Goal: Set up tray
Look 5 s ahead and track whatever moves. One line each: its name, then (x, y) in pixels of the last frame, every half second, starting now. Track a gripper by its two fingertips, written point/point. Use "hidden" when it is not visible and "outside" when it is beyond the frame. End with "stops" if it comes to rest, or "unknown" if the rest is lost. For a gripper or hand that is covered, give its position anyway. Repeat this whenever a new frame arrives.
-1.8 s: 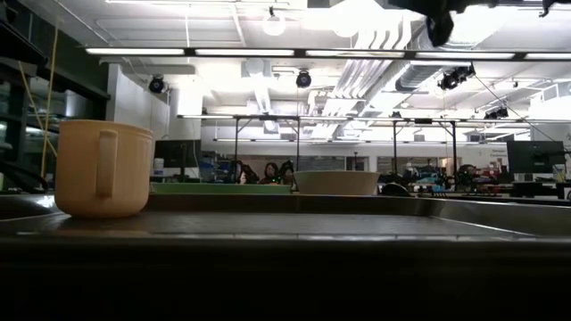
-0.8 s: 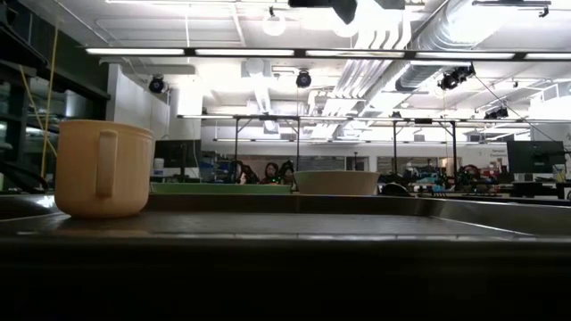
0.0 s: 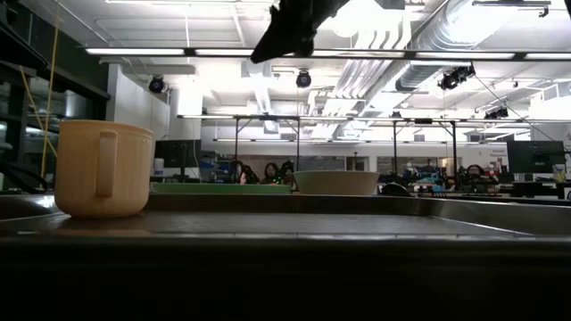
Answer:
robot's right gripper: (250, 56)/(250, 56) (247, 93)/(247, 93) (253, 127)/(253, 127) (256, 129)/(255, 129) (245, 107)/(244, 106) (241, 157)/(237, 155) (253, 177)/(249, 175) (251, 178)/(247, 176) (250, 195)/(247, 192) (253, 204)/(250, 201) (253, 206)/(250, 203)

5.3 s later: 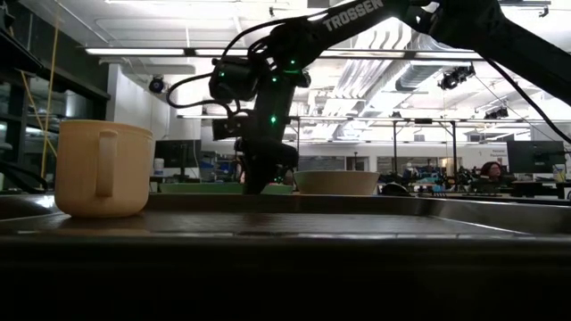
green plate: (226, 191) (225, 187) (218, 162) (213, 130) (219, 94) (225, 75) (236, 72) (248, 61) (268, 49) (291, 41) (299, 39)
robot's right gripper: (248, 203)/(247, 202) (239, 194)/(239, 194) (224, 152)/(224, 152) (227, 125)/(227, 125) (229, 76)/(229, 76) (240, 63)/(240, 63) (247, 58)/(247, 58) (260, 43)/(260, 43) (276, 26)/(276, 26) (293, 10)/(293, 10) (296, 6)/(296, 6)

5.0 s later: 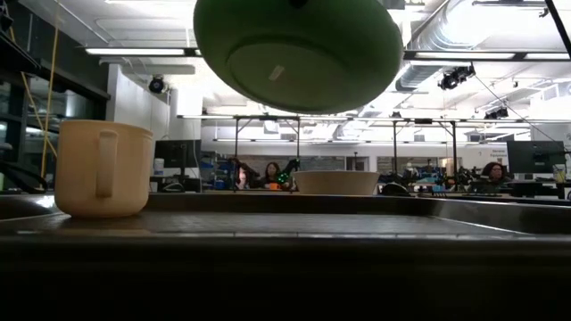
green plate: (299, 39) (298, 48) (301, 56) (297, 65) (278, 97) (257, 119) (247, 129) (252, 152) (251, 171) (245, 187) (244, 190)
robot's left gripper: (33, 69)/(26, 67) (33, 69)/(26, 67) (32, 69)/(26, 67) (30, 70)/(23, 67) (21, 76)/(13, 74) (21, 77)/(13, 75) (21, 77)/(13, 75) stops
robot's right gripper: (296, 6)/(296, 6) (295, 11)/(295, 11) outside outside (254, 63)/(254, 63) (227, 74)/(227, 74) (252, 114)/(252, 114) (266, 179)/(266, 179) (261, 177)/(261, 179) (244, 175)/(247, 179) (247, 152)/(250, 168)

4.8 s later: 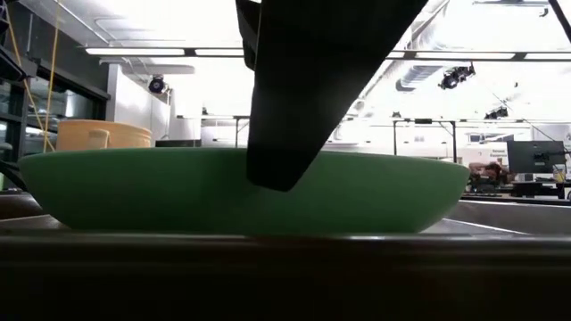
robot's left gripper: (18, 76)/(9, 74) (17, 76)/(8, 74) (15, 76)/(5, 74) (17, 70)/(6, 68) (17, 67)/(6, 64) (11, 71)/outside (7, 71)/outside (4, 74)/outside stops
robot's right gripper: (257, 173)/(257, 183) (221, 70)/(230, 107) outside outside outside (303, 32)/(303, 35) (310, 71)/(310, 71) (317, 88)/(316, 88) (317, 89)/(316, 91) (319, 92)/(319, 95) (331, 137)/(330, 139)

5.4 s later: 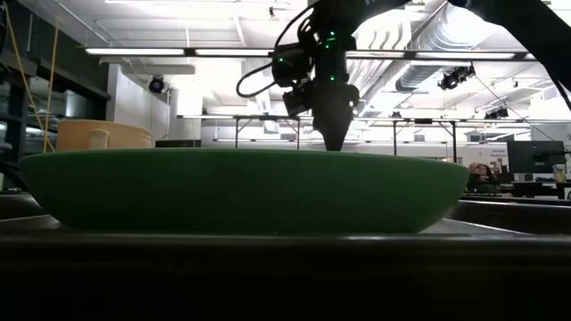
robot's right gripper: (334, 161)/(333, 163) (331, 172)/(330, 173) (326, 172)/(325, 173) (324, 172)/(323, 173) (323, 176)/(323, 176) (331, 191)/(331, 191) (330, 190)/(330, 190) (330, 190)/(330, 190) (330, 149)/(330, 149) (338, 110)/(338, 110) (345, 100)/(345, 100)

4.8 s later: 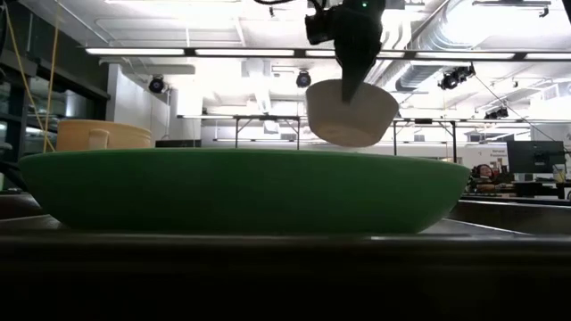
beige bowl: (352, 112) (352, 107) (343, 103) (335, 91) (332, 70) (329, 48) (334, 44) (333, 44) (322, 52) (310, 63) (298, 64)
robot's left gripper: outside outside outside (15, 42)/(0, 37) (36, 23)/(22, 17) (48, 27)/(35, 22) (63, 29)/(53, 26) (68, 32)/(58, 29) (70, 50)/(60, 47) (75, 60)/(66, 58) (77, 63)/(69, 61)
robot's right gripper: (344, 103)/(344, 103) (345, 98)/(345, 98) (334, 91)/(334, 91) (325, 72)/(325, 72) (319, 35)/(319, 35) (323, 11)/(323, 11) (328, 2)/(328, 2) outside outside outside outside

